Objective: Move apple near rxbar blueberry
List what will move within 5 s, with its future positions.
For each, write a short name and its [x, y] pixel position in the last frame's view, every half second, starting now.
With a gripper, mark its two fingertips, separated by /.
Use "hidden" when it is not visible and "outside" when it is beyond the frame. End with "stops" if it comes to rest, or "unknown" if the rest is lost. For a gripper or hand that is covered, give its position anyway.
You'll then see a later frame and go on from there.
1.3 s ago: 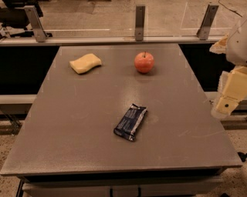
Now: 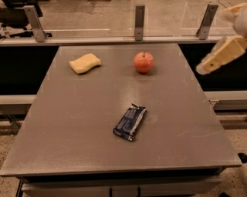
robot gripper: [199, 70]/[222, 14] [181, 62]/[206, 15] [163, 55]/[190, 16] [150, 54]/[179, 22] [147, 66]/[178, 40] [146, 74]/[175, 50] [144, 78]/[169, 57] [142, 77]/[168, 56] [136, 74]/[160, 54] [131, 73]/[150, 53] [132, 68]/[140, 57]

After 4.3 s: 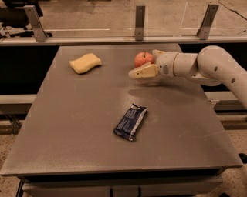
red apple: [144, 63] [141, 64] [145, 64] [152, 63] [159, 62] [157, 68] [151, 74] [143, 81] [140, 83] stops
robot gripper: [130, 74]/[154, 52] [131, 70]/[143, 56] [137, 68]/[145, 56] [145, 68]/[153, 55] [153, 67]/[161, 54] [152, 73]/[158, 59] [147, 81]/[151, 65] [139, 89]/[141, 72] [137, 92]/[138, 74] [137, 93]/[138, 74] [140, 98]/[136, 74]

